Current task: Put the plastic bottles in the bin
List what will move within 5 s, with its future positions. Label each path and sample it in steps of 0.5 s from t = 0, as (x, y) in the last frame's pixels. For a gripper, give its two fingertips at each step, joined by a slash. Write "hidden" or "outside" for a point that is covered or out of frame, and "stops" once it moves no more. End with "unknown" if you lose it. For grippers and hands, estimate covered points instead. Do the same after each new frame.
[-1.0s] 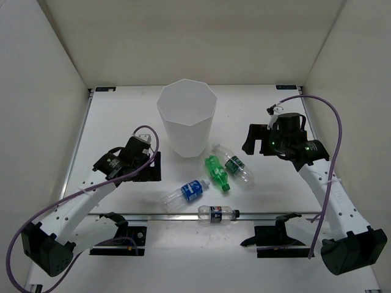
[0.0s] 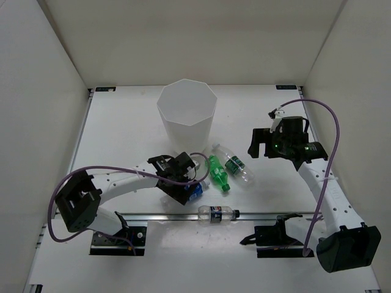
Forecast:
blue-label clear bottle: (185, 193) (183, 185) (194, 153) (187, 80) (189, 125) (181, 126) stops
green-label clear bottle: (234, 164) (234, 164) (234, 164) (234, 164) (234, 164) (234, 164) (237, 157) (229, 126) (194, 109) (195, 119) (192, 118)
robot's left gripper: (168, 192)/(184, 203) (168, 195)/(179, 203) (182, 160)/(194, 169) (175, 96)/(190, 97) (164, 91)/(188, 91) (108, 161)/(130, 153) (107, 165)/(129, 157) (112, 171)/(133, 164) (117, 176)/(138, 169) (119, 175)/(140, 169) (122, 167)/(143, 161)
robot's right gripper: (249, 151)/(271, 149) (248, 153)/(269, 151) (242, 160)/(262, 156) (239, 160)/(258, 156) (238, 161)/(256, 155) (228, 169)/(245, 161) (233, 166)/(244, 162) (231, 92)/(245, 88) (174, 101)/(191, 91) (197, 102)/(219, 89) (213, 164)/(233, 156)

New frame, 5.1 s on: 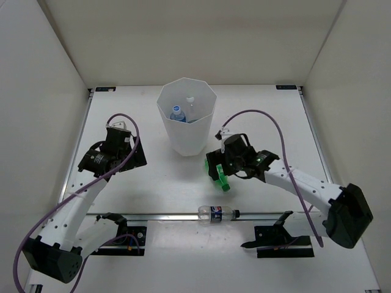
green plastic bottle: (217, 173) (219, 169) (218, 132) (202, 70) hidden hidden hidden hidden hidden hidden hidden
black-capped clear bottle: (218, 214) (218, 214) (218, 214) (218, 214) (218, 214) (218, 214) (218, 214) (218, 208) (210, 171) (187, 93) (186, 111)
robot's left gripper: (121, 166)/(143, 160) (121, 170)/(142, 165) (135, 174)/(156, 173) (138, 140)/(160, 138) (145, 145)/(167, 148) (202, 185)/(215, 201) (207, 205)/(217, 223) (211, 205)/(217, 218) (222, 171)/(232, 184) (173, 76)/(190, 77) (162, 84)/(186, 83)
robot's right gripper: (210, 172)/(230, 164) (211, 175)/(224, 169) (229, 134)/(242, 131) (176, 79)/(190, 71) (175, 100)/(196, 87) (253, 120)/(278, 122) (272, 147)/(295, 154) (272, 149)/(295, 156) (275, 149)/(297, 156) stops

